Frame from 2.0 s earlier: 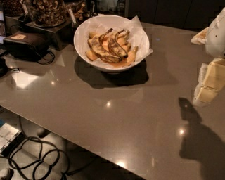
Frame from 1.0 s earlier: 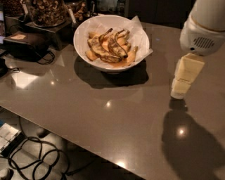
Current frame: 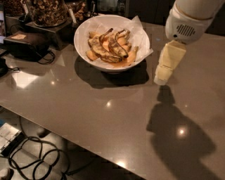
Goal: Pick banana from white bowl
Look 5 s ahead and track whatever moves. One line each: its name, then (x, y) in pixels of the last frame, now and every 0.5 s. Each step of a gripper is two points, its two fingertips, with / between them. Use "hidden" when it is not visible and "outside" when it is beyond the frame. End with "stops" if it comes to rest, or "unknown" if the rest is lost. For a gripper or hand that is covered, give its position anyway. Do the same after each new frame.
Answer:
robot gripper: (159, 83)/(170, 28) (149, 72)/(160, 20) (141, 68)/(153, 18) (131, 62)/(144, 16) (126, 56)/(139, 14) (118, 50)/(134, 15) (108, 45)/(128, 17) (106, 44)/(129, 21) (110, 43)/(130, 27) (109, 45)/(129, 31) (109, 47)/(129, 35)

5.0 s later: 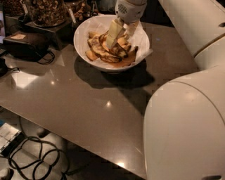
brown-spotted banana: (116, 45) (116, 45) (116, 45) (116, 45) (116, 45) (116, 45) (117, 45) (118, 43) (118, 40) (117, 38) (113, 37)
robot gripper: (109, 47)/(129, 35) (110, 48)/(128, 37) (110, 48)/(127, 39) (110, 49)/(125, 41) (109, 50)/(123, 42) (109, 51)/(122, 44) (111, 51)/(121, 44) (112, 49)/(121, 42) (112, 46)/(122, 40) (111, 45)/(121, 37) (107, 44)/(117, 36)

